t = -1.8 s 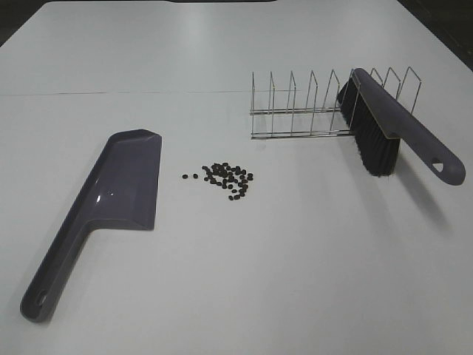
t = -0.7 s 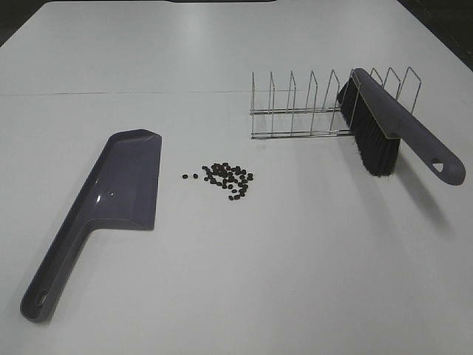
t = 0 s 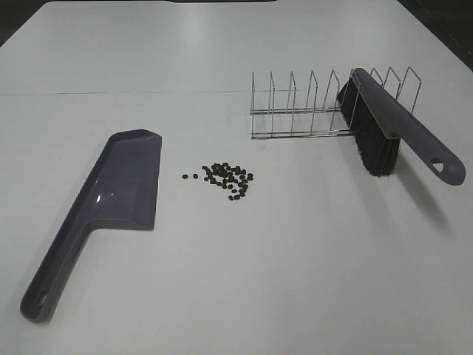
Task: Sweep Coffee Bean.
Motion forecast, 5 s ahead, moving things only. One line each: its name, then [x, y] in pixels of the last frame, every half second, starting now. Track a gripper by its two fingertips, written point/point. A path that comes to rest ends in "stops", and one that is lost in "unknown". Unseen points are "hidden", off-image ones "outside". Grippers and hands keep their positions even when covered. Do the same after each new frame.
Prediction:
left black gripper: outside outside outside outside outside outside outside [7, 226]/[34, 226] [26, 241]/[89, 241] [38, 255]/[95, 255] [47, 251]/[75, 254]

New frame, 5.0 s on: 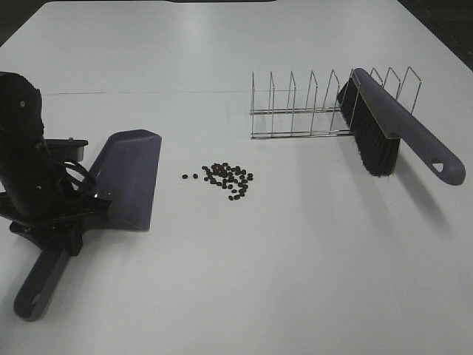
purple-grey dustpan: [101, 207] [96, 207] [92, 207] [92, 208] [92, 208] [92, 208] [92, 208] [93, 205] [99, 200] [113, 197] [127, 194]
purple-grey brush with black bristles: [392, 128] [392, 128] [392, 128] [392, 128] [392, 128] [392, 128] [393, 128] [403, 113] [411, 105] [405, 134] [398, 163]
left black gripper: [47, 251]/[75, 254] [37, 246]/[63, 253] [28, 243]/[53, 252] [27, 243]/[52, 252] [27, 243]/[52, 253] [27, 243]/[52, 253] [27, 243]/[52, 253] [27, 239]/[51, 249] [32, 231]/[56, 241] [47, 225]/[69, 235] [61, 218]/[83, 229]
right black gripper: outside outside outside outside [412, 78]/[457, 70] [371, 101]/[420, 92] [363, 123]/[398, 115] [381, 110]/[404, 104] [387, 104]/[411, 97] [377, 132]/[402, 125] [367, 160]/[392, 153]

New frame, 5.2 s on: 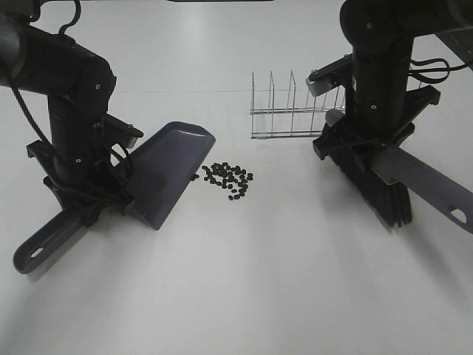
purple-grey dustpan: [133, 192] [131, 197] [129, 202] [128, 206] [130, 206] [130, 204] [126, 198] [123, 192] stops
purple-grey brush with black bristles: [395, 175] [328, 178] [260, 181] [218, 173] [226, 144] [255, 128] [325, 139] [395, 150] [416, 153] [400, 144] [389, 131]
pile of dark coffee beans: [225, 178] hidden hidden hidden hidden [136, 182] [130, 176] [125, 170] stops
left black gripper: [67, 216]/[88, 226] [65, 222]/[86, 233] [63, 228]/[85, 239] [62, 232]/[84, 244] [63, 233]/[85, 245] [64, 234]/[87, 244] [67, 231]/[91, 240] [69, 229]/[94, 236] stops
right black gripper: [363, 171]/[388, 164] [297, 171]/[323, 165] [232, 172]/[258, 165] [191, 164]/[217, 157] [200, 138]/[227, 130] [230, 125]/[257, 117] [301, 137]/[328, 130] [371, 150]/[399, 144] [391, 151]/[417, 147] [376, 138]/[400, 134] [369, 123]/[392, 119]

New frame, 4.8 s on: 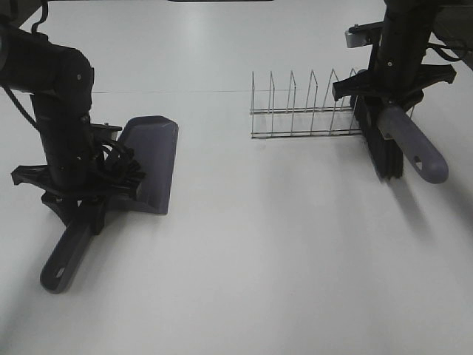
purple-grey dustpan: [121, 191] [122, 191] [124, 191] [127, 189] [134, 182] stops
purple-grey brush with black bristles: [392, 135] [384, 125] [383, 127] stops
pile of dark coffee beans: [124, 170] [125, 171] [126, 173] [127, 172] [133, 168] stops
left black gripper: [70, 228]/[96, 234] [70, 228]/[97, 234] [73, 229]/[99, 234] [77, 229]/[105, 234] [89, 223]/[115, 227] [89, 222]/[119, 225] [64, 199]/[113, 202] [32, 183]/[93, 185] [0, 212]/[34, 213] outside outside
right black gripper: [371, 127]/[395, 124] [366, 115]/[389, 112] [363, 109]/[393, 106] [359, 92]/[412, 87] [375, 55]/[436, 49] [412, 94]/[467, 90] outside outside outside outside outside

